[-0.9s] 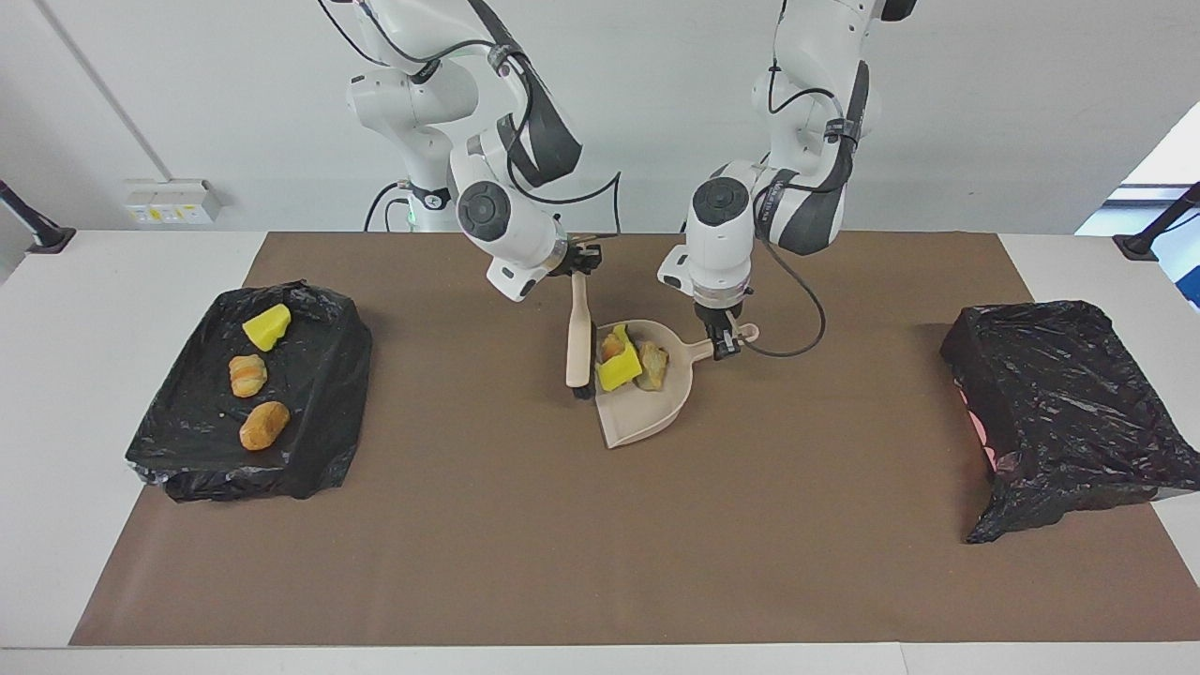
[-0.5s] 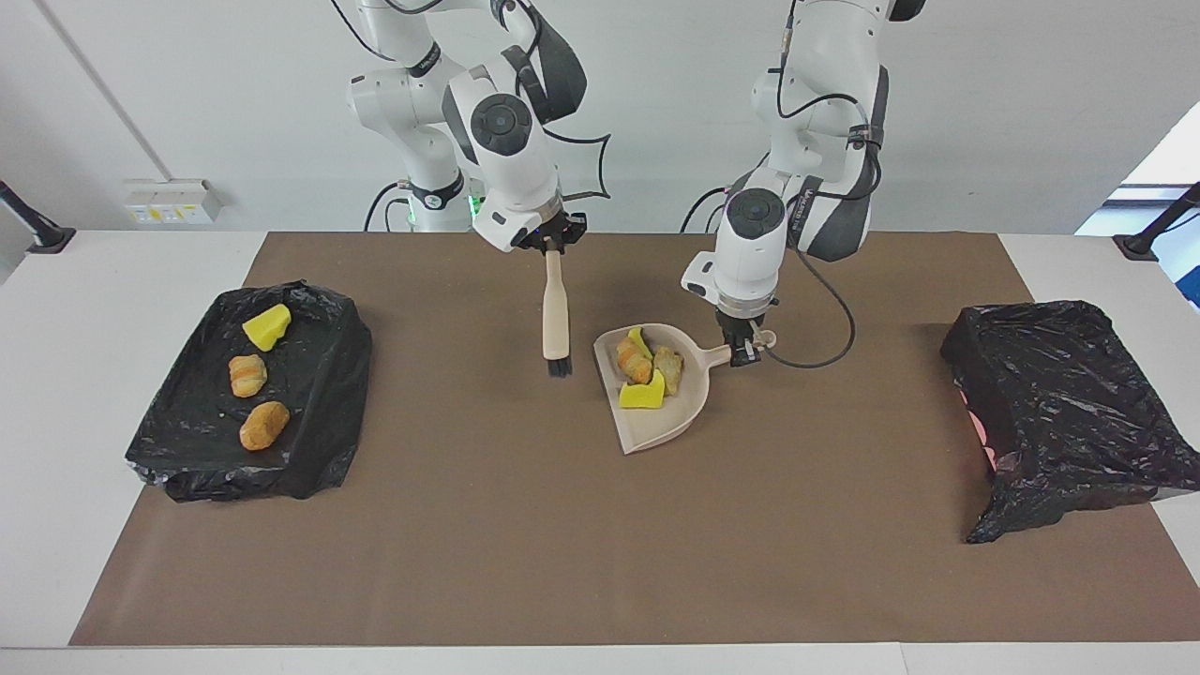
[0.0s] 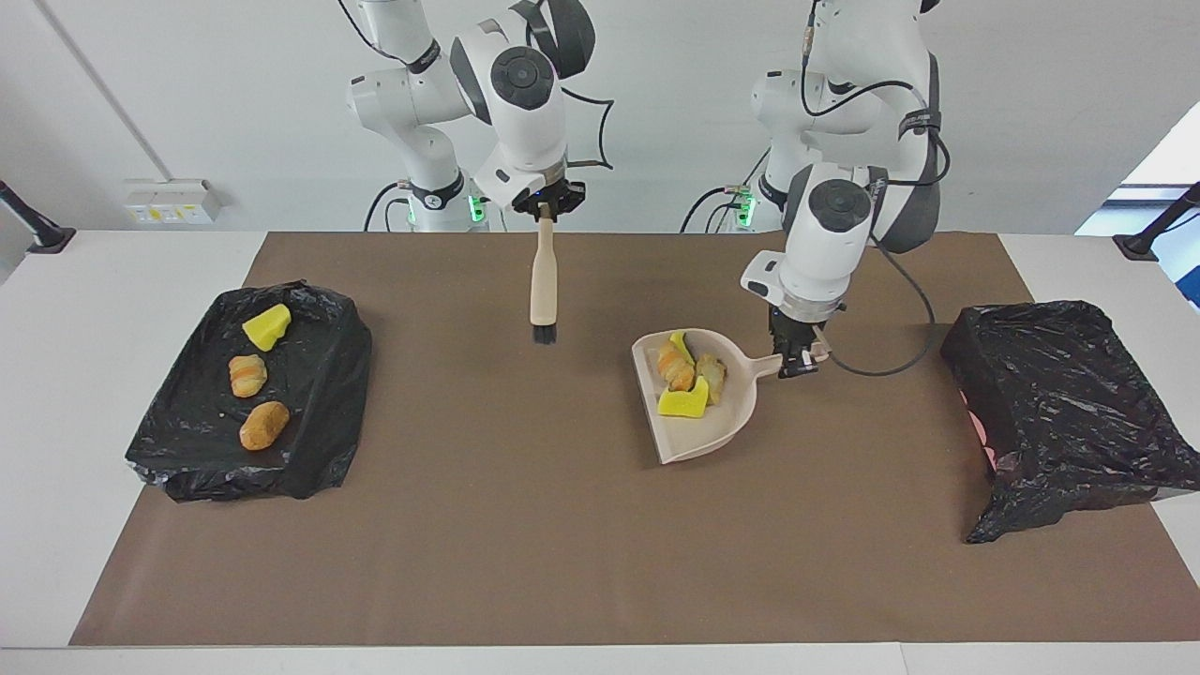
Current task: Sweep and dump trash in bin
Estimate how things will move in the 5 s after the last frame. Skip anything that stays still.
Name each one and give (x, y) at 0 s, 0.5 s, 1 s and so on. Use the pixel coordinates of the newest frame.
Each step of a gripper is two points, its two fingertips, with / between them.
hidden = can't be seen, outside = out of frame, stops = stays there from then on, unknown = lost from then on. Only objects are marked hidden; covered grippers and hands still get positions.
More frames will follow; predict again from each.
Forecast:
wooden-handled brush: (544, 274) (585, 266) (595, 278) stops
beige dustpan: (703, 390) (808, 391) (938, 385) (1073, 376) (1136, 364) (1174, 351) (1160, 348) (1067, 384) (935, 431) (779, 467) (668, 456)
yellow and green sponge: (684, 399) (793, 400) (931, 392) (1065, 388) (1102, 407) (1127, 433) (1132, 447) (1123, 447) stops
small yellow and green sponge: (677, 347) (773, 342) (890, 339) (1010, 336) (1054, 336) (1045, 338) (1026, 339) stops
striped croissant: (675, 367) (776, 365) (906, 361) (1037, 356) (1099, 352) (1091, 373) (1069, 390) stops
pale bread piece: (711, 375) (809, 370) (930, 359) (1051, 360) (1064, 400) (1072, 431) (1074, 443) stops
robot's left gripper: (778, 362)/(784, 377) (883, 357)/(893, 373) (1016, 338)/(1032, 354) (1155, 321)/(1176, 335) outside outside outside (1186, 315)/outside (999, 369)/(1017, 385) (805, 379)/(824, 388) (664, 369)/(683, 371)
robot's right gripper: (539, 219)/(553, 219) (579, 214)/(593, 214) (586, 229)/(598, 229) (591, 235)/(603, 235) (583, 236)/(605, 236) (559, 261)/(606, 261) (494, 295)/(546, 297) (429, 301)/(489, 303) (343, 275)/(409, 280) (274, 232)/(341, 237) (235, 217)/(300, 224)

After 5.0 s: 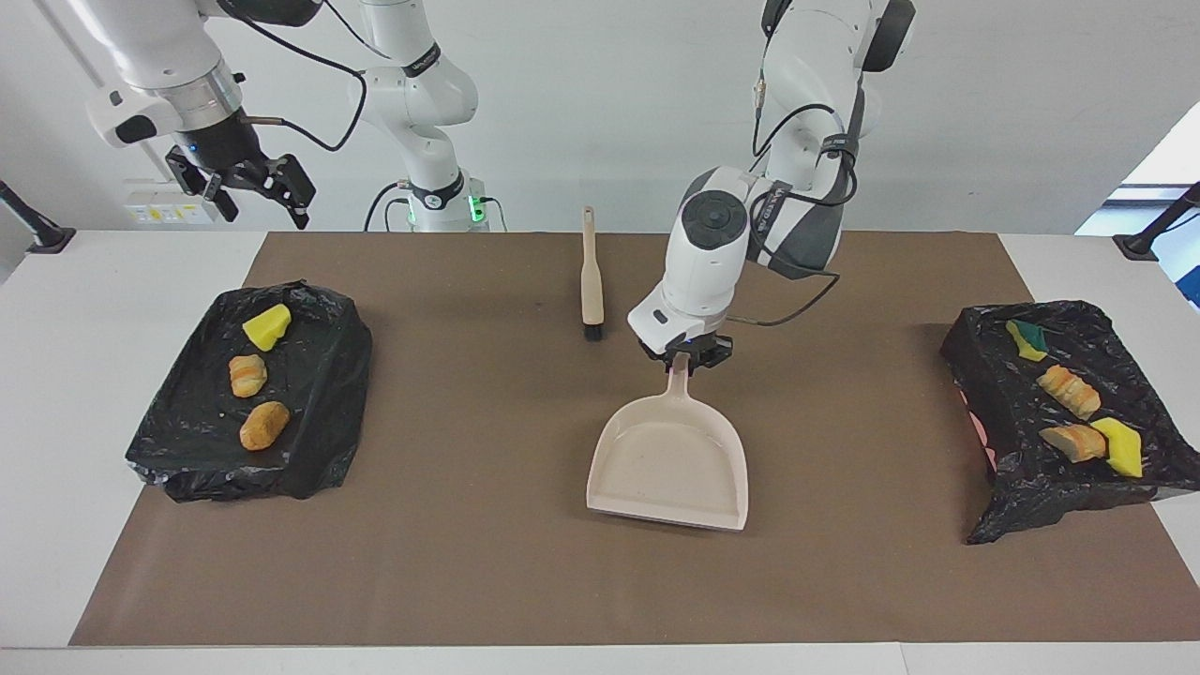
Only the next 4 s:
beige dustpan: (669, 456) (607, 461) stops
robot's left gripper: (666, 369)/(685, 372) (597, 384)/(615, 385) (588, 385)/(614, 386) (591, 384)/(644, 389) (702, 363)/(762, 367) (829, 291)/(898, 297) (900, 229)/(971, 239) (908, 221)/(978, 231) (909, 222)/(979, 231)
robot's right gripper: (235, 217)/(301, 224) (232, 210)/(296, 216) (235, 202)/(302, 206) (245, 199)/(312, 200) (263, 196)/(330, 195) stops

